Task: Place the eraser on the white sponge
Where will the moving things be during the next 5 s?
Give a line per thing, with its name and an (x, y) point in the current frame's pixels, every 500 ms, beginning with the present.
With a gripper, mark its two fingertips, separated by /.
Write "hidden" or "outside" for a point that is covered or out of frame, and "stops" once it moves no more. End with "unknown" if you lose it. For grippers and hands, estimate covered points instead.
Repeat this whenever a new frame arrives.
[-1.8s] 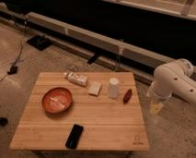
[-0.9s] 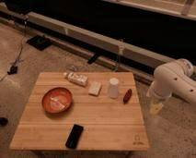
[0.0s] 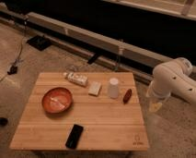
robot's right gripper: (146, 106)/(143, 95) (141, 102)/(139, 96) (125, 98)/(123, 92) (113, 100)/(110, 94) (107, 103)/(101, 94) (105, 101)/(98, 92) (98, 103)/(91, 95) (95, 107)/(86, 97) (95, 115)/(81, 100) (94, 119)/(79, 106) (92, 122)/(77, 109)

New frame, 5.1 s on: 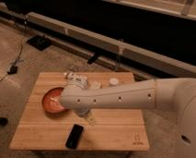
black eraser: (74, 136) (74, 136) (74, 136) (74, 136) (74, 136) (74, 136) (74, 136) (75, 132) (76, 126) (77, 121) (78, 115)
robot's right gripper: (92, 122)/(77, 109) (91, 124)/(76, 111) (90, 127)/(75, 113) (89, 131)/(71, 121) (85, 135)/(67, 126) (84, 137)/(65, 130) (83, 139)/(65, 133) (78, 137)/(71, 134) (77, 132)/(76, 132) (77, 126)/(76, 126) (79, 116)/(78, 115)

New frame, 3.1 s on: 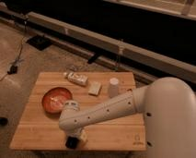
black eraser: (74, 136) (75, 131) (76, 125) (77, 120) (78, 114) (79, 109) (79, 103) (80, 97) (81, 92) (82, 88) (83, 85)
robot's right gripper: (82, 139)/(65, 133) (77, 136)/(73, 135) (77, 131)/(76, 130) (77, 124)/(76, 123) (80, 115)/(79, 114) (75, 106)/(74, 105) (73, 100)/(72, 99) (71, 95)/(70, 95) (79, 91)/(78, 90) (85, 87)/(84, 87) (83, 86)/(82, 86)

